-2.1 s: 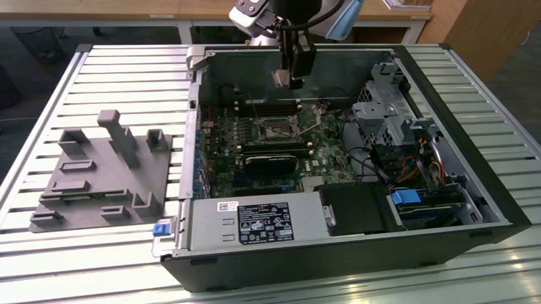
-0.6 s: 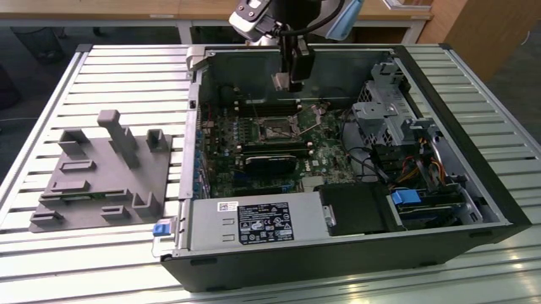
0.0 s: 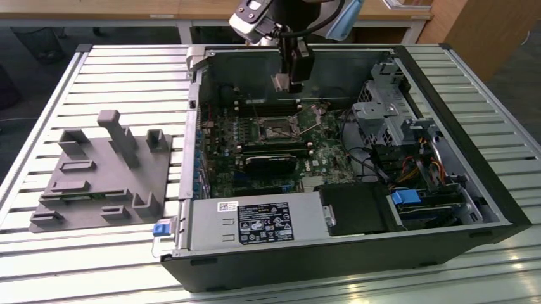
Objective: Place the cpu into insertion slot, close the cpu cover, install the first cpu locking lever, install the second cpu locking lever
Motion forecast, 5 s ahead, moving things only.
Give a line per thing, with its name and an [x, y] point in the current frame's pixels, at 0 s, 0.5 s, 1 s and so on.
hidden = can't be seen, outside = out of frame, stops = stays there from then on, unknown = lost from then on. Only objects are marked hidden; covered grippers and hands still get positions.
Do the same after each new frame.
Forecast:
silver CPU chip: [285, 82] [285, 83] [285, 83] [285, 84] [285, 85] [285, 85] [284, 87] [284, 90] [284, 91] stops

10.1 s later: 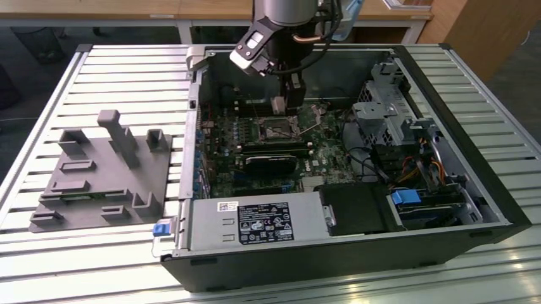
silver CPU chip: [282, 105] [282, 107] [281, 109] [281, 110] [281, 110] [281, 111] [281, 112] [281, 112] stops

